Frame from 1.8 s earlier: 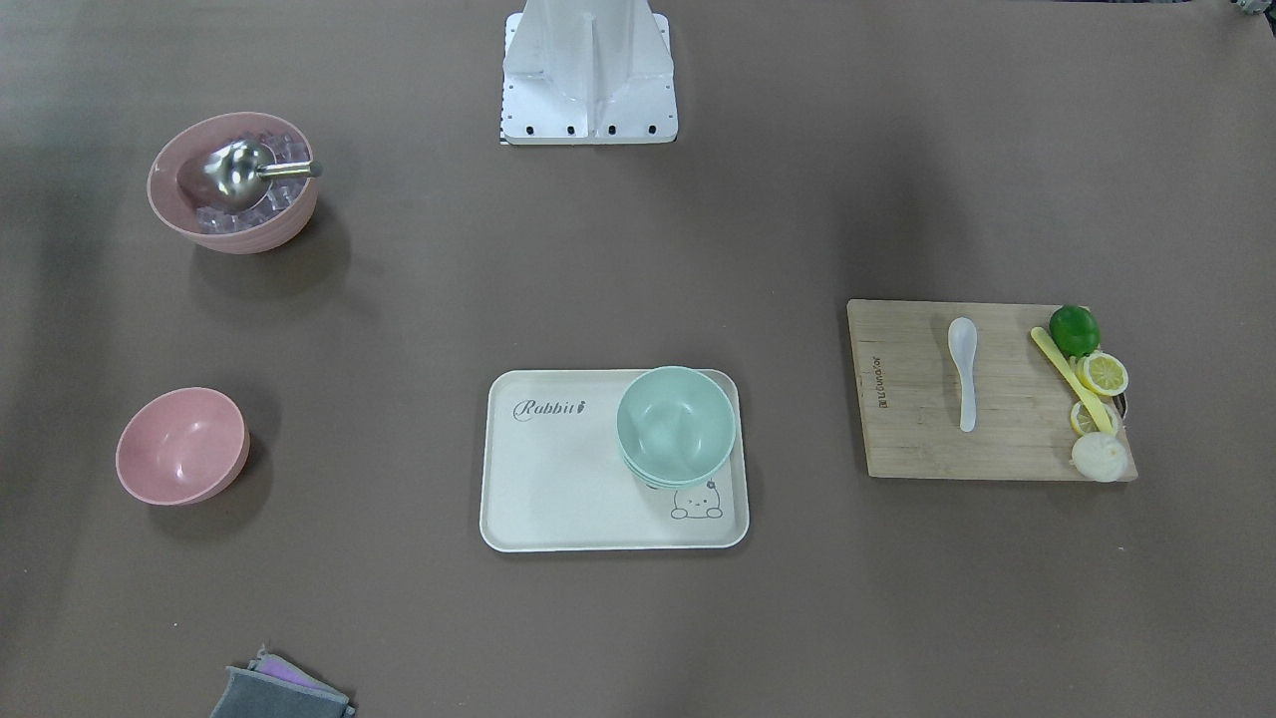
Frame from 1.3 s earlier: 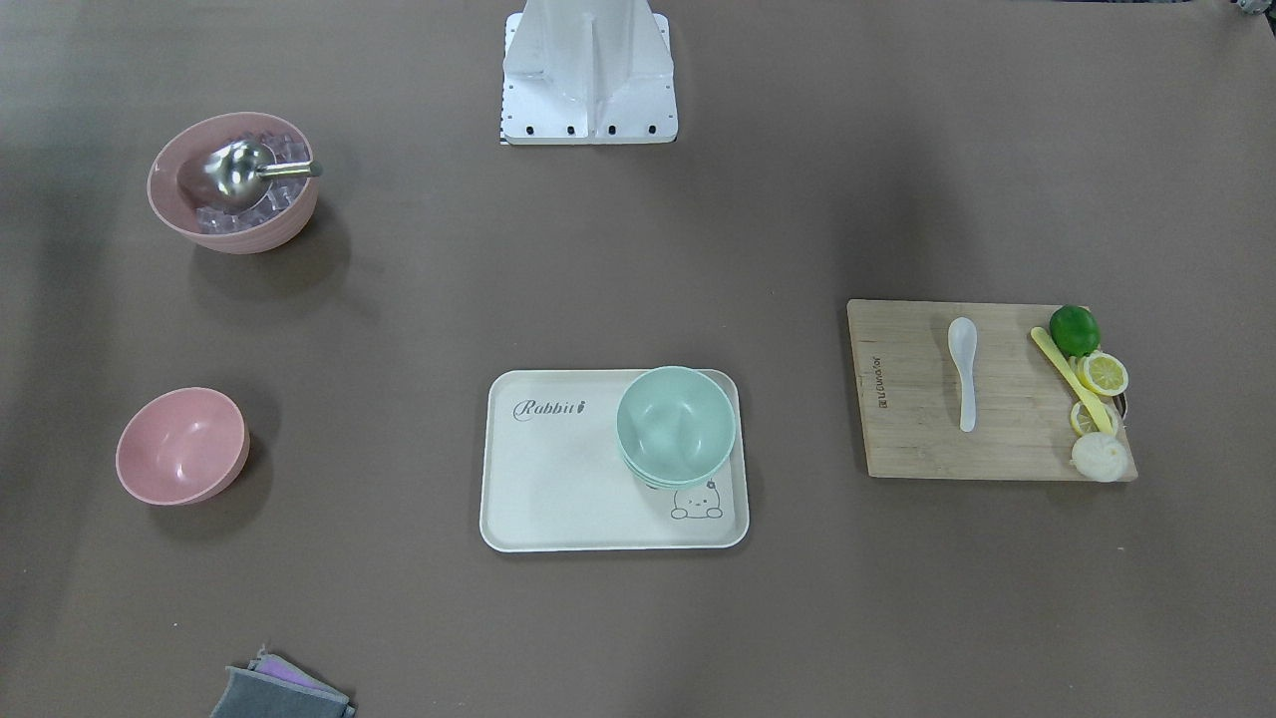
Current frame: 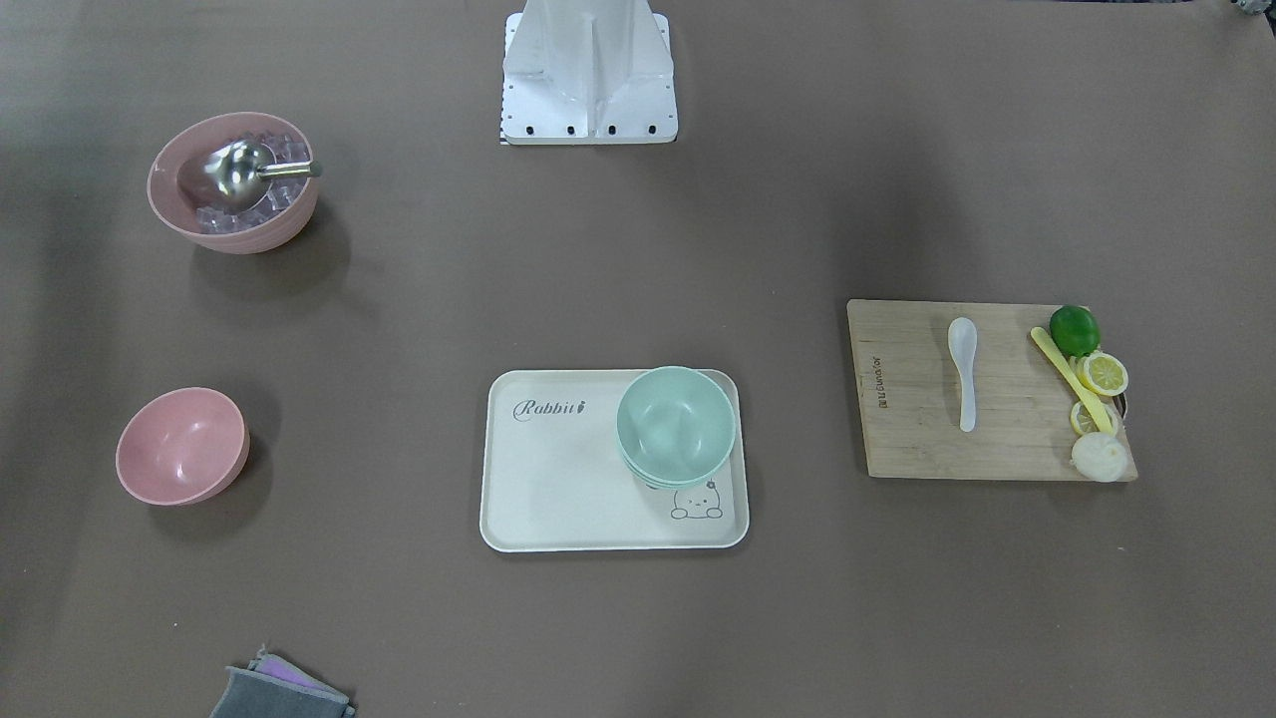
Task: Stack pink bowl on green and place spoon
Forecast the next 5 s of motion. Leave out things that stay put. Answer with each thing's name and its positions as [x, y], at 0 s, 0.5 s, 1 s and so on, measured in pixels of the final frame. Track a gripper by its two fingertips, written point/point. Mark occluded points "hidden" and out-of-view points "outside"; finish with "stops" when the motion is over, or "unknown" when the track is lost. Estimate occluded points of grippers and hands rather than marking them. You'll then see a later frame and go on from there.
robot's right gripper: outside outside outside outside outside outside outside outside outside [53, 446]/outside [130, 442]/[59, 448]

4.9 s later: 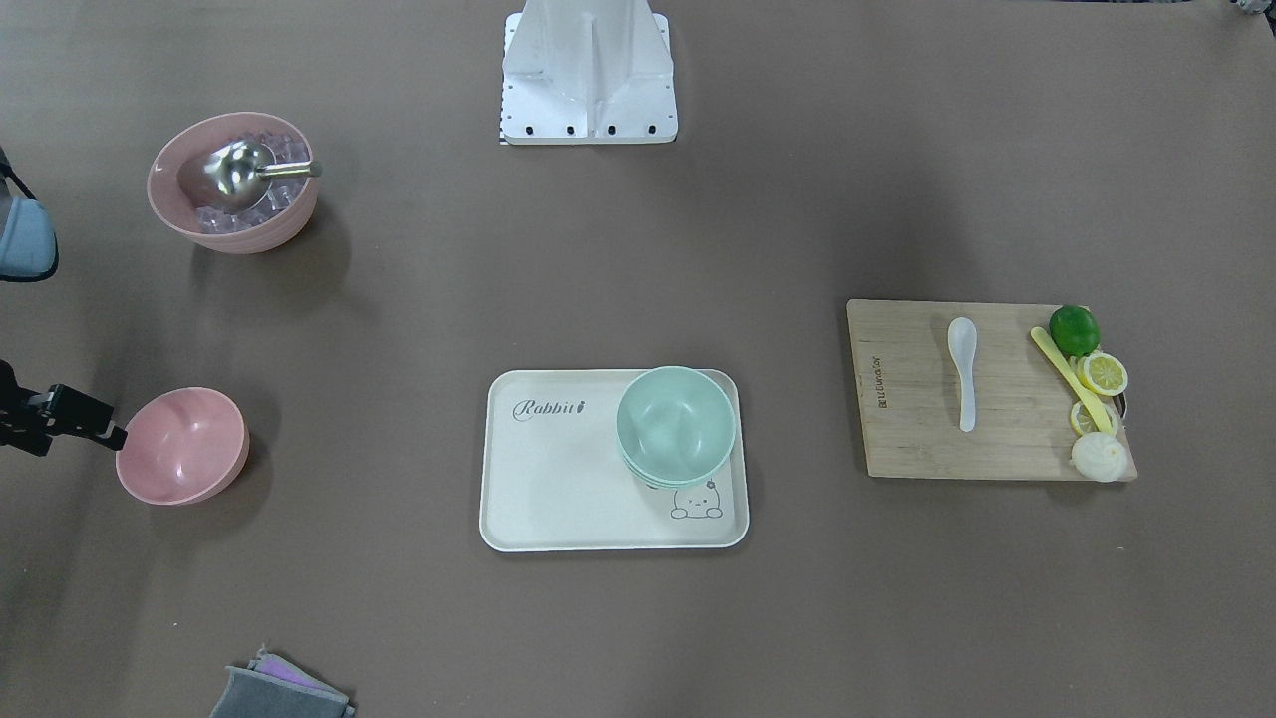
small pink bowl: [181, 445] [181, 445] [180, 444] [178, 443] [185, 451] [198, 464] [250, 455] [305, 444] [352, 435] [387, 429] [421, 424]
robot's left gripper: outside outside outside outside outside/[1202, 340] [1102, 381]/[1026, 375] [1022, 392]/[956, 382] [1007, 404]/[955, 395] [993, 401]/[948, 393] [974, 393]/[941, 388] [953, 379]/[942, 377]
robot's right gripper: [121, 444]/[50, 449] [166, 437]/[100, 445] [160, 437]/[116, 442] [141, 441]/[134, 442] [123, 451]/[121, 451] [152, 460]/[149, 460] [224, 453]/[222, 453] [278, 440]/[275, 440] [302, 434]/[299, 434] [317, 429]/[314, 429] [369, 424]/[366, 424]

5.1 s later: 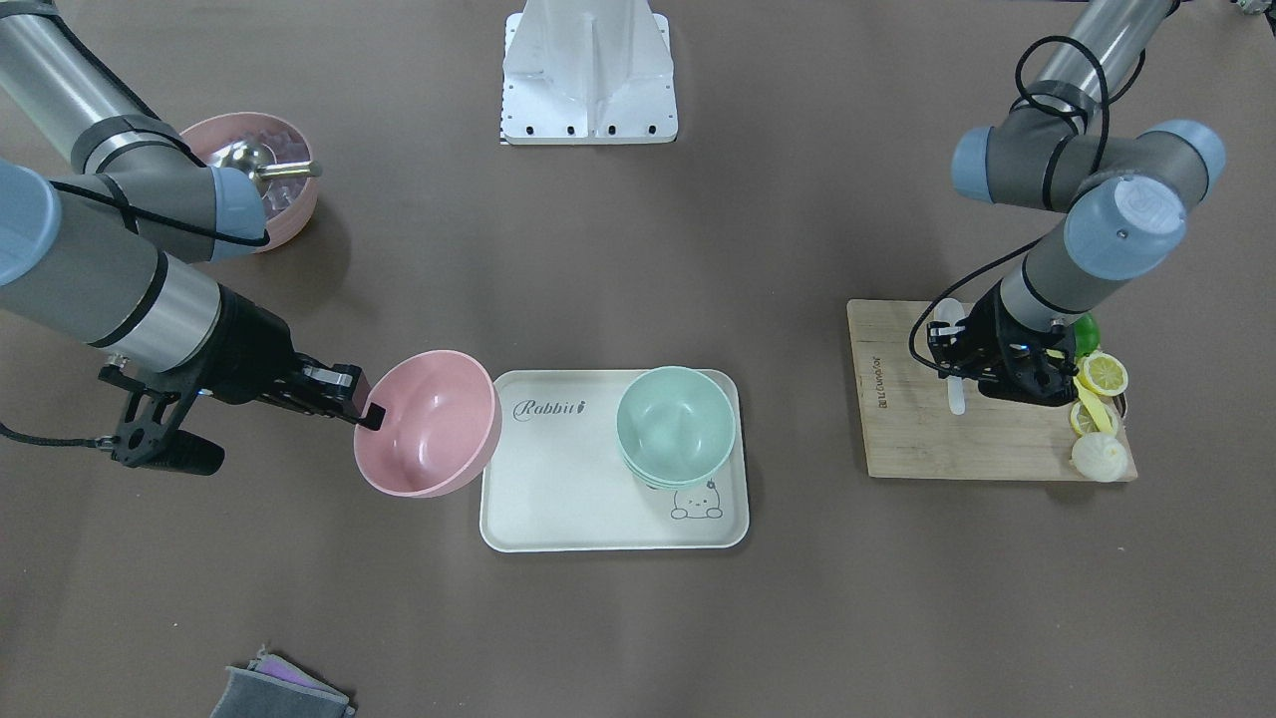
small pink bowl: [427, 423] [543, 414] [593, 408] [633, 402] [673, 396] [682, 396] [682, 396] [682, 399] [680, 408] [678, 416] [678, 419]
white spoon: [953, 351] [960, 328] [963, 327] [965, 329] [967, 331] [968, 331] [968, 331] [969, 331] [969, 332] [969, 333] [940, 345]
robot's right gripper: [382, 423]/[379, 423] [494, 418]/[490, 418] [594, 425]/[591, 425] [626, 403]/[623, 403] [629, 398]/[626, 398] [630, 397]/[627, 397] [633, 394]/[630, 393] [632, 397]/[629, 396] [633, 398]/[630, 397] [634, 406]/[626, 405] [655, 414]/[589, 409]

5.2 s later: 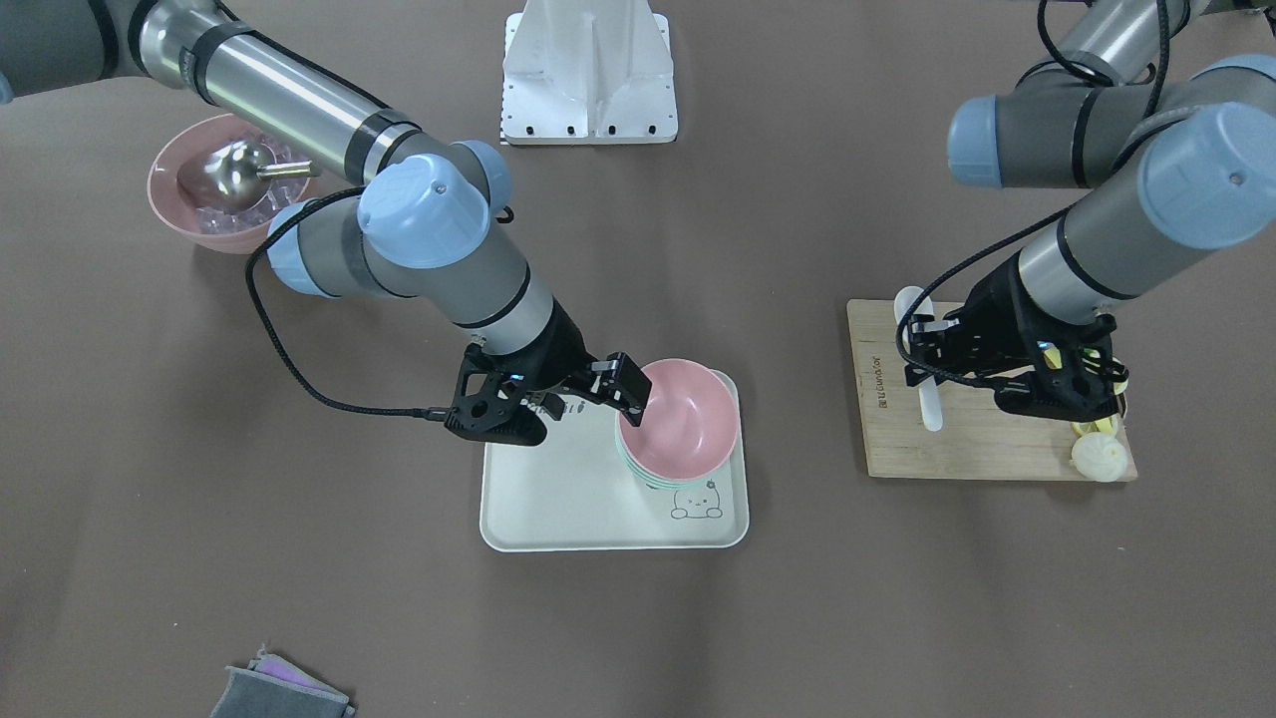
white spoon: [921, 353] [767, 394] [726, 418] [701, 440] [684, 454] stops
robot's left gripper: [922, 379]/[910, 378] [768, 424]/[756, 422] [692, 436]/[679, 433] [683, 435]/[660, 429] [726, 436]/[656, 416] [966, 446]/[884, 432] outside/[1223, 371] outside outside outside outside
robot's right gripper: [637, 422]/[565, 417] [493, 440]/[420, 443] [415, 448]/[342, 457] [417, 448]/[344, 457] [379, 463]/[305, 470] [155, 491]/[81, 492] outside outside outside outside outside

